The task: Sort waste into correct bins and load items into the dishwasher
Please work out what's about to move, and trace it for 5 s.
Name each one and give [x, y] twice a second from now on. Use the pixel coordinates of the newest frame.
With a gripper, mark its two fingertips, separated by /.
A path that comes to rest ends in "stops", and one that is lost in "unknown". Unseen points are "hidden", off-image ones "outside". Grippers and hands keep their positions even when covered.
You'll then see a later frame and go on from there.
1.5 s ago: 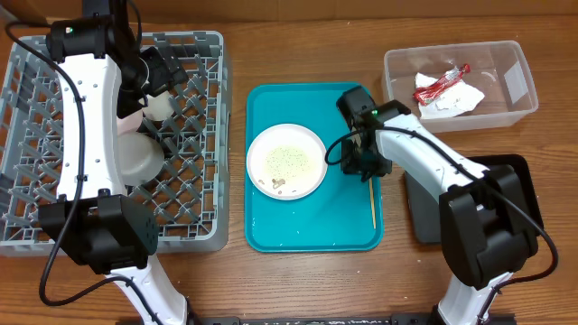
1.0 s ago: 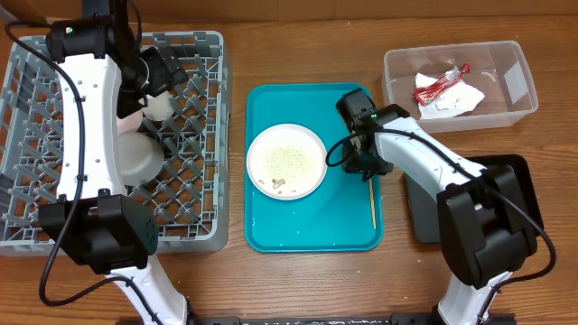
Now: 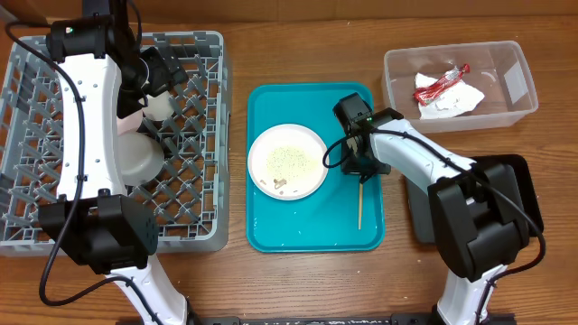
wooden chopstick: [361, 178] [302, 144] [243, 109] [200, 134] [200, 148] [201, 170] stops
robot's right gripper: [362, 169]/[362, 169] [328, 117]/[328, 117] [239, 100]/[239, 100] [197, 121]/[199, 122] [196, 117]/[206, 120] [214, 105]/[228, 109] [311, 61]/[339, 73] [418, 29]/[455, 58] [461, 37]/[499, 70] [450, 34]/[495, 63] outside

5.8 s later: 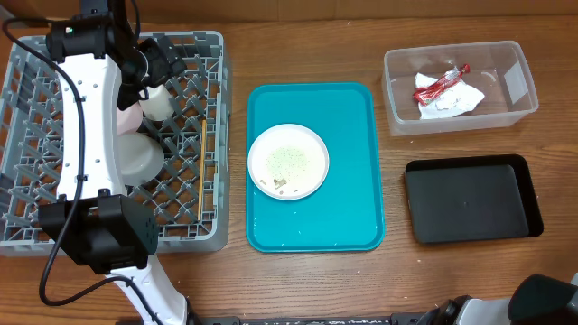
pale pink plate: [288, 162] [288, 162] [288, 162] [288, 162] [288, 162] [311, 157] [312, 157] [313, 157] [314, 157] [311, 159] [310, 159]
rice with food scraps: [289, 165] [289, 165] [289, 165] [289, 165] [289, 165] [312, 162] stops
robot's right gripper: outside [547, 17]/[569, 57] [349, 98]/[356, 99] [323, 133]/[323, 133] [322, 158]/[322, 158] [347, 154]/[347, 154] [333, 119]/[340, 119] [259, 168]/[287, 153] [278, 180]/[292, 171] [265, 181]/[276, 174] [274, 175]/[278, 173]

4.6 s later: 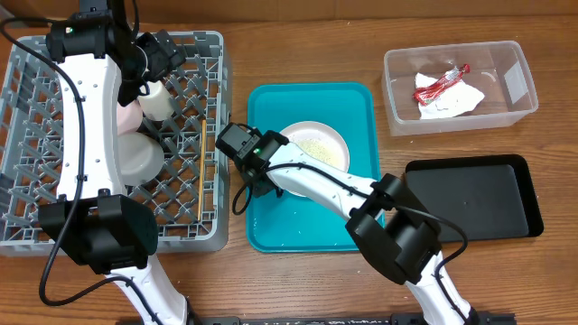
pale pink plate: [310, 159] [310, 159] [312, 153] [323, 140] [335, 131] [390, 119] [439, 118] [477, 131] [495, 140] [488, 148] [480, 152]
rice with food scraps: [311, 162] [311, 162] [312, 156] [322, 144] [332, 135] [387, 126] [434, 129] [469, 145] [487, 157] [480, 172] [474, 182]
robot's right gripper: [268, 178]/[277, 172] [275, 175]/[278, 173] [280, 167]/[280, 167] [283, 153]/[283, 153] [300, 145]/[300, 145] [321, 111]/[321, 111] [400, 105]/[400, 105] [472, 95]/[472, 95] [479, 94]/[479, 94] [475, 100]/[475, 100] [489, 109]/[489, 109]

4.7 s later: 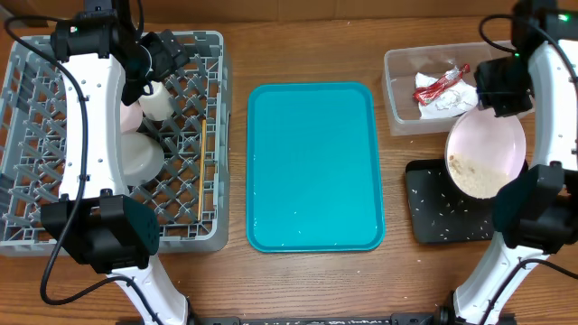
pale pink plate: [485, 152] [477, 153] [471, 153] [472, 153] [472, 153] [475, 150] [481, 145] [490, 147] [497, 175] [486, 160] [412, 114]
rice with food scraps: [477, 178] [472, 184] [469, 190] [471, 195] [472, 200] stops
robot's right gripper: [482, 110]/[482, 110] [487, 107]/[487, 107] [474, 112]/[474, 112] [499, 114]/[499, 114] [484, 119]/[484, 119] [498, 112]/[498, 112] [503, 104]/[503, 104] [512, 108]/[512, 108] [523, 145]/[523, 145] [516, 127]/[516, 127] [402, 53]/[402, 53]

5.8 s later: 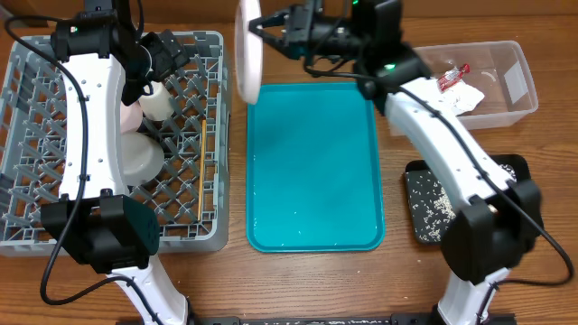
pale pink plate: [248, 49] [225, 73] [226, 80] [282, 108] [317, 116] [328, 118] [328, 118] [328, 118] [330, 119] [320, 114] [274, 95]
robot's left gripper: [145, 90]/[182, 61] [142, 85]/[180, 57] [77, 120]/[118, 92] [77, 121]/[117, 92] [85, 121]/[124, 91] [199, 84]/[240, 70] [308, 95]/[341, 105] [273, 105]/[303, 101] [290, 127]/[306, 124] [288, 128]/[289, 128] [232, 79]/[232, 79]
robot's right gripper: [250, 26]/[250, 26] [223, 48]/[223, 48] [205, 56]/[206, 58] [202, 54]/[202, 54] [244, 52]/[262, 61] outside/[392, 19] [460, 12]/[497, 45] [471, 15]/[507, 50] stops

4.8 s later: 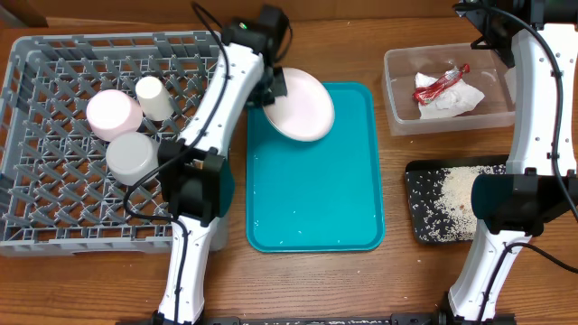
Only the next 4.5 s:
pale pink plate: [298, 104] [238, 82] [179, 60] [193, 59] [191, 56] [196, 60] stops
robot's left gripper: [259, 100]/[259, 100] [191, 55]/[191, 55] [138, 49]/[138, 49] [149, 53]/[150, 53] [146, 49]/[146, 49] [153, 51]/[153, 51] [140, 52]/[174, 55] [143, 54]/[191, 44] [70, 58]/[114, 21] [28, 85]/[62, 39]
robot's right gripper: [471, 15]/[507, 50] [471, 15]/[507, 50] [471, 15]/[507, 50] [471, 15]/[507, 50] [471, 15]/[507, 50] [471, 15]/[507, 50] [471, 15]/[507, 50] [471, 15]/[507, 50] [471, 15]/[507, 50] [456, 12]/[489, 48]

